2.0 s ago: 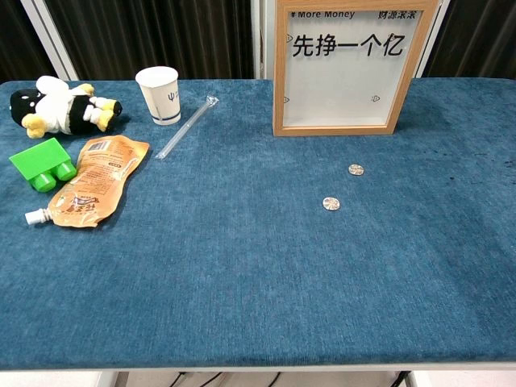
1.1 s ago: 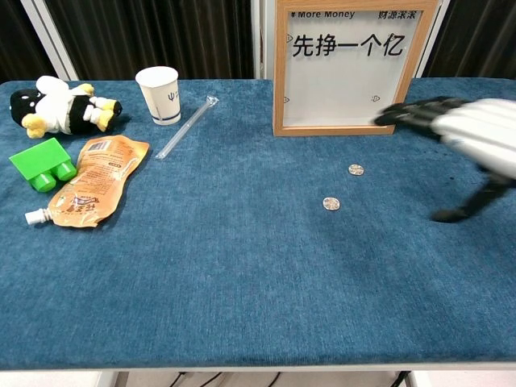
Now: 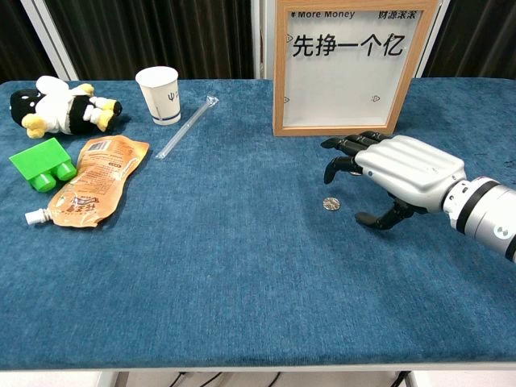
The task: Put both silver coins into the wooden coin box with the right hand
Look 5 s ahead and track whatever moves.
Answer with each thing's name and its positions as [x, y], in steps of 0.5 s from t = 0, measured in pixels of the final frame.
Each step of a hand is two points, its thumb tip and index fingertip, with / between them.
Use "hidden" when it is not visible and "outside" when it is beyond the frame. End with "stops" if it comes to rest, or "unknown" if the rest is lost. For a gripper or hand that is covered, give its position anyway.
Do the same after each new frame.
silver coin: [331, 204] [331, 204] [331, 204] [333, 203] [337, 203] [336, 205] [336, 205] [335, 203] [335, 198] [335, 186] hidden
right robot hand: [358, 217]/[327, 181] [352, 218]/[328, 192] [346, 216]/[327, 196] [345, 214]/[328, 200] [344, 211]/[333, 203] [340, 209]/[331, 200] [337, 207]/[328, 198] [335, 206]/[333, 200] [336, 200]/[335, 195] [337, 189]/[335, 184] [395, 49]/[376, 26]

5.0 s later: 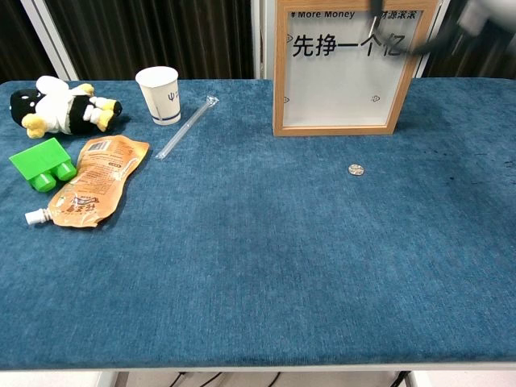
right robot hand: [395, 49]/[376, 26] outside outside outside outside outside outside outside [443, 184]/[411, 113] [403, 191]/[374, 137] [383, 184]/[356, 154]

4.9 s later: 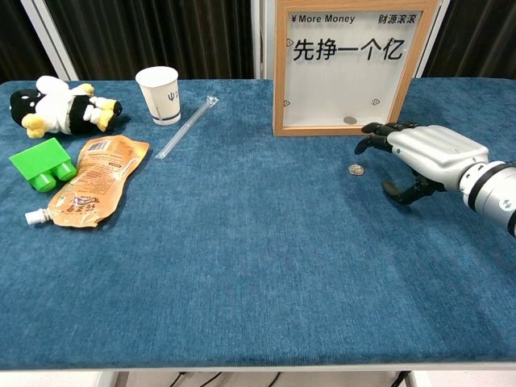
silver coin: [356, 170] [356, 170] [358, 169] [379, 188] [403, 208] [409, 216] stops
right robot hand: [384, 185]/[357, 152] [380, 181]/[352, 161] [380, 184]/[355, 168] [402, 200]/[374, 183] [428, 220]/[397, 206] [433, 222]/[400, 192] [433, 229]/[403, 192] [431, 233]/[406, 201] [427, 233]/[406, 209] [424, 232]/[406, 212] [421, 228]/[406, 214]

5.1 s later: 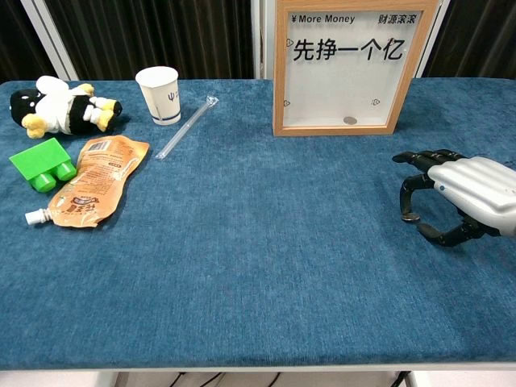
right robot hand: [420, 227]/[406, 214] [417, 221]/[408, 214] [414, 219]/[404, 210] [409, 219]/[390, 198] [410, 218]/[406, 211] [413, 214]/[411, 209] outside outside outside outside outside

